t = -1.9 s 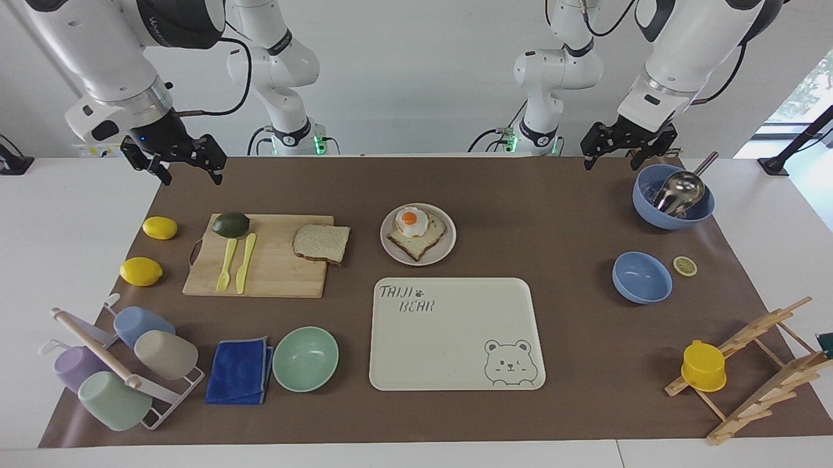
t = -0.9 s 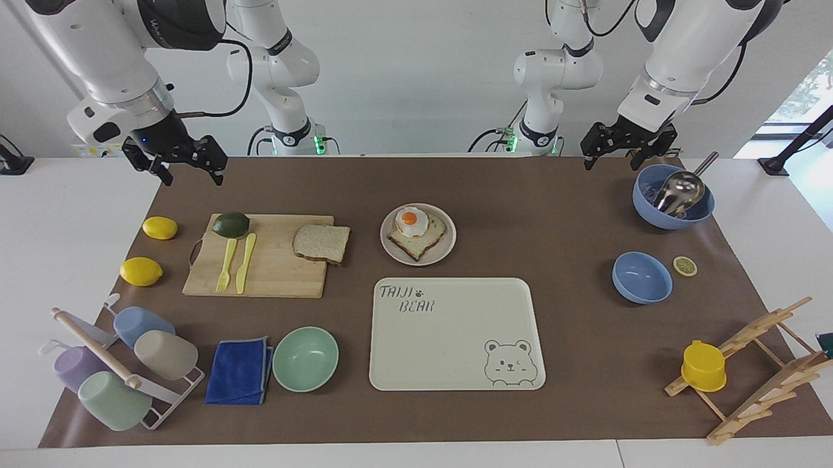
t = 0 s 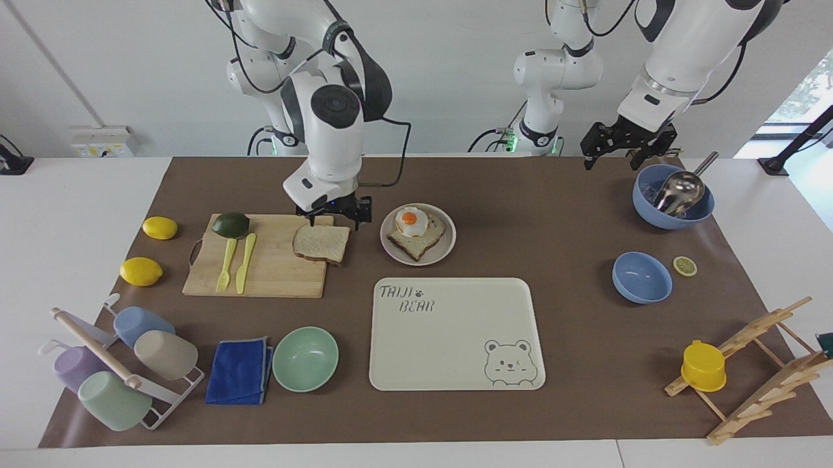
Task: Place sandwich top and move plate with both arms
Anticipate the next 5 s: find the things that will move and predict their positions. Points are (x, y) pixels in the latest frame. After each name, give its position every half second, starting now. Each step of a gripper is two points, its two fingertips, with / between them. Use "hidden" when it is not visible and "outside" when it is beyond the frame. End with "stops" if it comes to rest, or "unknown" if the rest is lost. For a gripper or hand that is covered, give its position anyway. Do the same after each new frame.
robot's right gripper: (313, 222)/(354, 226) (332, 241)/(367, 249) (327, 241)/(357, 248) (326, 242)/(352, 248) (327, 243)/(352, 249) (327, 242)/(351, 248) (326, 241)/(350, 246) (332, 238)/(355, 242) (328, 240)/(350, 244) stops

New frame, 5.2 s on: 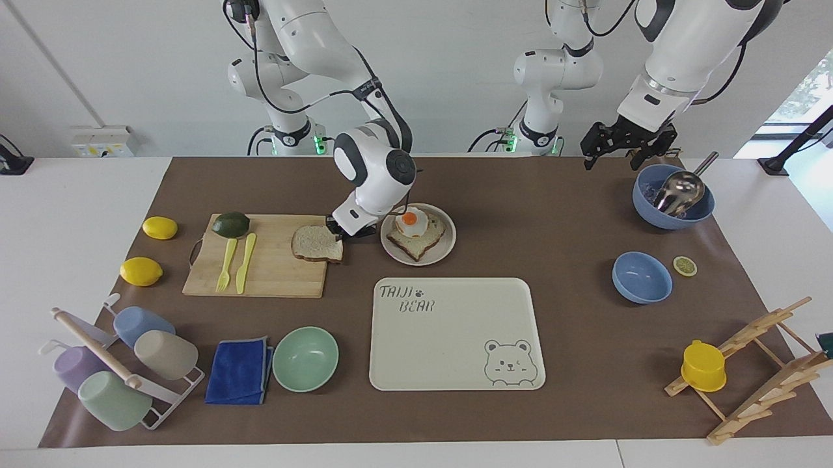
plain bread slice: (318, 243) (338, 236) (385, 227) (411, 228) stops
robot's left gripper: (591, 166)/(634, 166) (591, 166)/(634, 166) (591, 166)/(634, 166) (591, 166)/(634, 166) (599, 167)/(642, 166) (599, 167)/(641, 166) (574, 175)/(614, 174) (505, 193)/(542, 194) (461, 220)/(495, 224) (447, 231)/(476, 235) (446, 232)/(469, 235)
robot's right gripper: (338, 239)/(342, 239) (353, 225)/(356, 226) (402, 213)/(404, 213) (428, 215)/(431, 215) (426, 219)/(437, 219) (382, 207)/(412, 207) (265, 177)/(305, 176) (207, 181)/(254, 181) (203, 177)/(250, 178) (196, 175)/(243, 177) (175, 172)/(223, 171)

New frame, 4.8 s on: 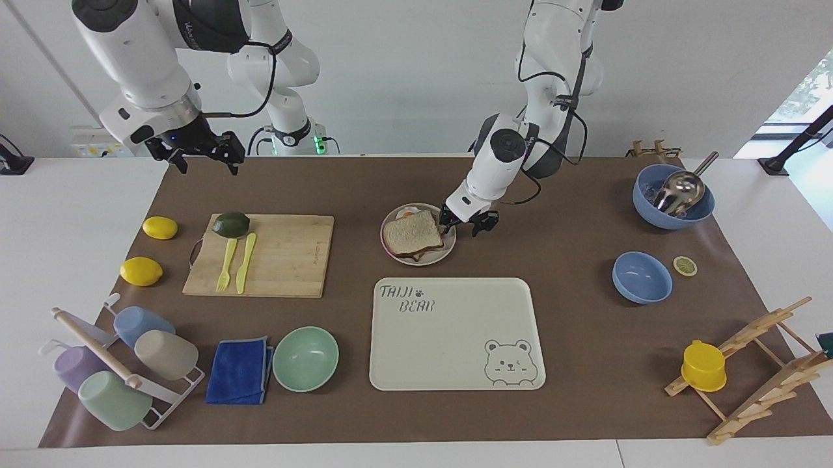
plain bread slice: (413, 233) (413, 233) (413, 233) (413, 233) (416, 237) (426, 241) (432, 248) (446, 281) (441, 320) (448, 333) (450, 335)
round beige plate: (418, 234) (418, 234) (418, 234) (418, 234) (423, 237) (433, 240) (438, 245) (452, 278) (447, 317) (453, 330) (454, 333)
bread slice with fried egg: (416, 234) (416, 234) (416, 234) (416, 234) (420, 237) (431, 240) (437, 245) (450, 277) (445, 315) (450, 329) (452, 331)
robot's left gripper: (446, 232)/(472, 235) (446, 233)/(466, 236) (448, 234)/(461, 235) (450, 234)/(452, 235) (455, 237)/(457, 237) (467, 237)/(469, 237) (474, 240)/(476, 240) (493, 271)/(495, 271) (486, 310)/(488, 310) (491, 319)/(493, 319) (490, 319)/(501, 318)
robot's right gripper: (186, 170)/(234, 171) (179, 175)/(226, 173) (166, 178)/(212, 179) stops

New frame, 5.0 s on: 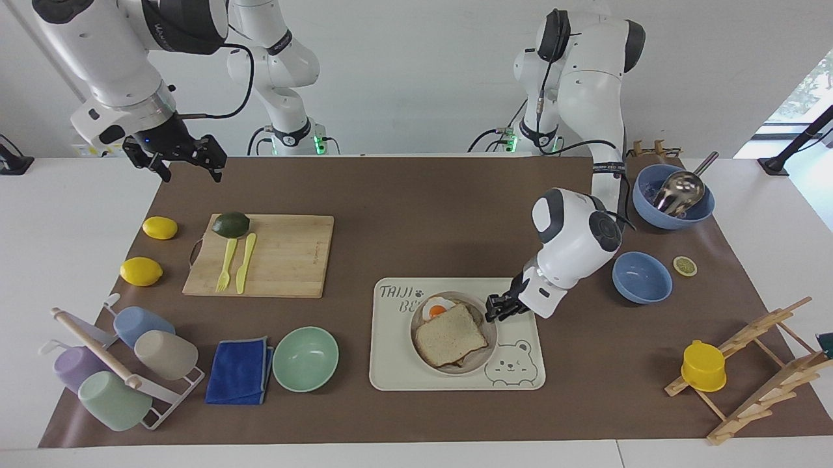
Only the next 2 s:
robot's left gripper: (490, 319)/(501, 318) (542, 291)/(577, 288) (605, 211)/(646, 206) (602, 159)/(643, 156) (593, 168)/(635, 166)

